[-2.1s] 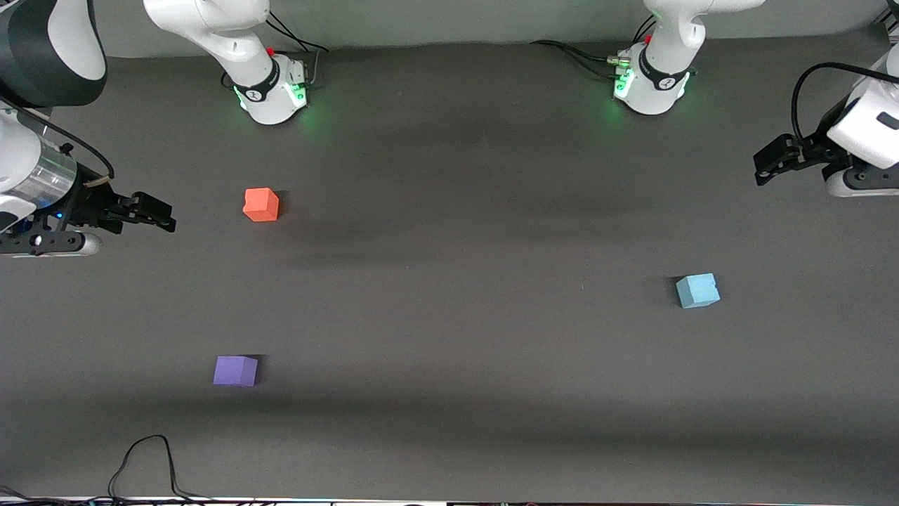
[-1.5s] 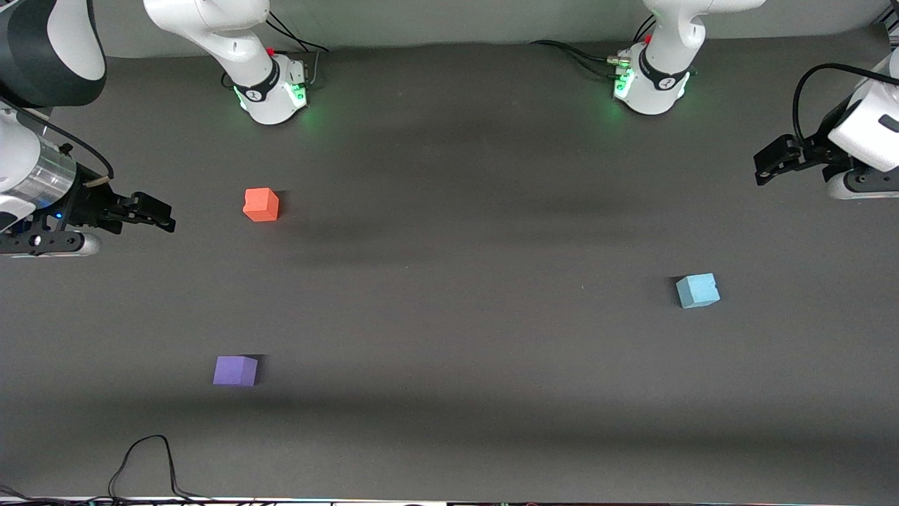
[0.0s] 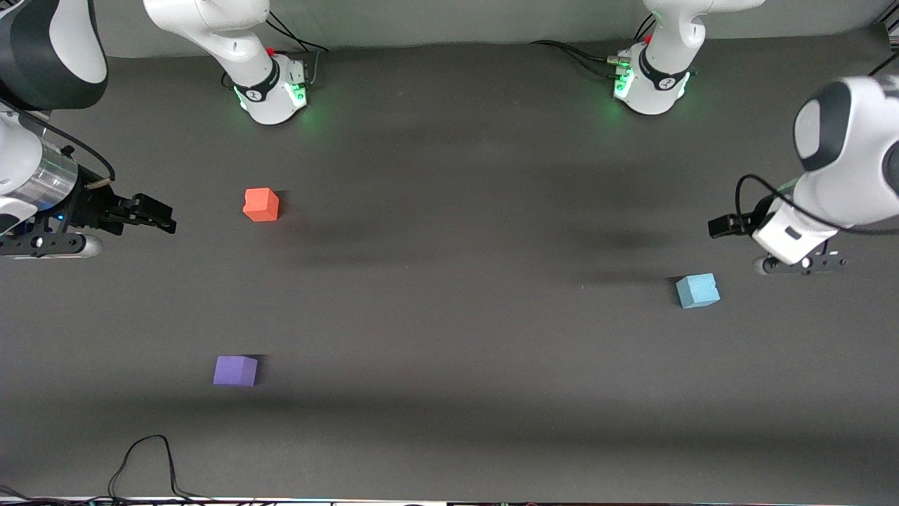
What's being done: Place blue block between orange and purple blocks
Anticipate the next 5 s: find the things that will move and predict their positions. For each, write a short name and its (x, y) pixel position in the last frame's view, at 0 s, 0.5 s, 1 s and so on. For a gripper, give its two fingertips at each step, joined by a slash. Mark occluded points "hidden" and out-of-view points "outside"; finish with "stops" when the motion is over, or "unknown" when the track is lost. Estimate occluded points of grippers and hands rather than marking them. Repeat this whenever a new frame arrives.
light blue block: (698, 291) (698, 291) (698, 291) (698, 291) (714, 280) (754, 252) (794, 207) hidden hidden hidden hidden
robot's left gripper: (715, 233)/(764, 229) (704, 269)/(745, 267) (685, 285)/(723, 282) (677, 293)/(712, 290) (681, 294)/(710, 292) (729, 254)/(755, 253) (769, 210)/(800, 208) (597, 231)/(625, 226) (434, 264)/(456, 257) (407, 266)/(427, 260) (418, 275)/(454, 265)

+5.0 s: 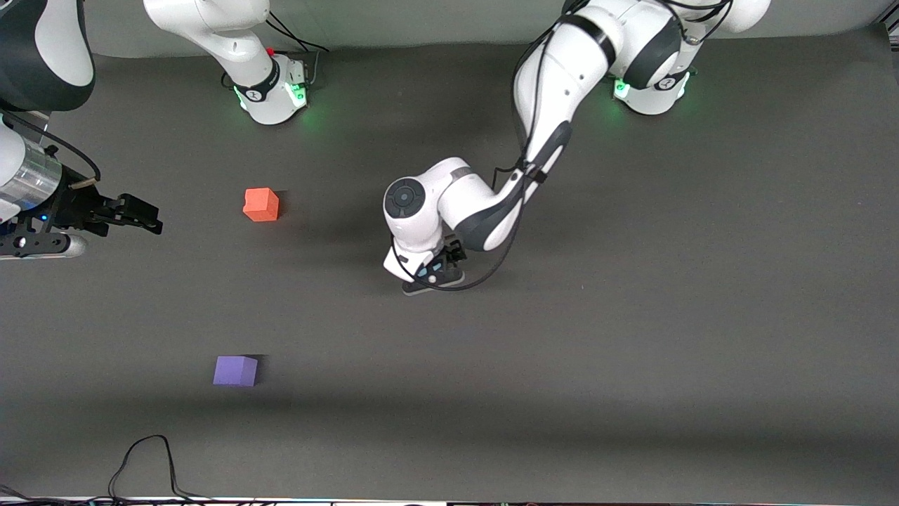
light blue block: hidden hidden (423, 259) (423, 259) (423, 259) (423, 259) (423, 259) (423, 259) (423, 259) hidden (254, 264)
robot's left gripper: (416, 274)/(452, 265) (529, 297)/(575, 288) (695, 279)/(745, 271) (748, 238)/(798, 227) (772, 201)/(826, 191) (754, 197)/(807, 188) (733, 200)/(785, 193) (735, 197)/(786, 189) (739, 196)/(790, 188) (740, 196)/(792, 187) (766, 176)/(822, 167)
robot's right gripper: (109, 231)/(158, 229) (140, 233)/(189, 227) (273, 244)/(320, 225) (372, 260)/(410, 237) (411, 256)/(442, 236) (409, 263)/(440, 243) (407, 266)/(437, 248) (407, 267)/(436, 249) (413, 265)/(432, 254) (354, 268)/(375, 260) (200, 261)/(221, 258)

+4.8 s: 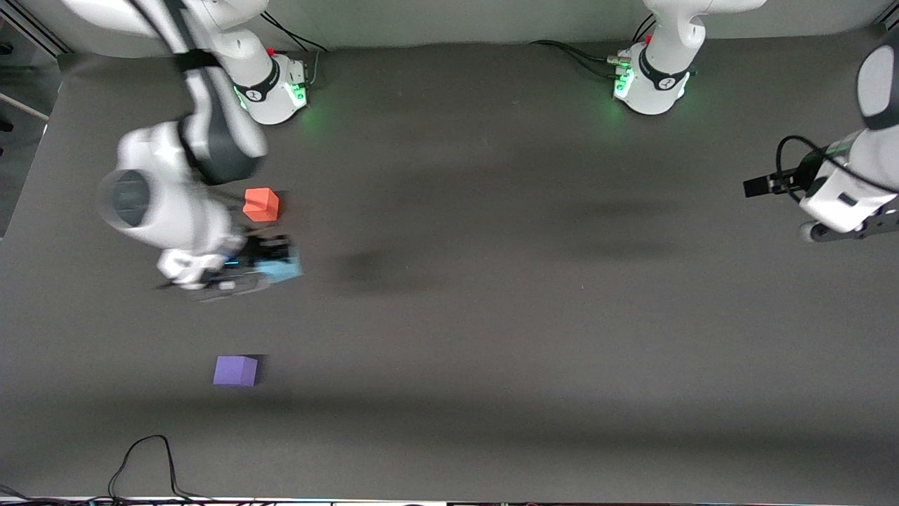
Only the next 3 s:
light blue block: (277, 263) (228, 265) (245, 280) (251, 284) stops
robot's left gripper: (750, 190)/(803, 181) (774, 172)/(832, 163) (769, 183)/(826, 176) (782, 194)/(840, 185) (769, 190)/(829, 182) (777, 186)/(837, 178) (777, 182)/(838, 174)
robot's right gripper: (262, 264)/(285, 259) (203, 263)/(223, 262) (234, 281)/(253, 280) (237, 283)/(262, 283) (219, 287)/(254, 285) (157, 255)/(200, 246) (140, 236)/(186, 224)

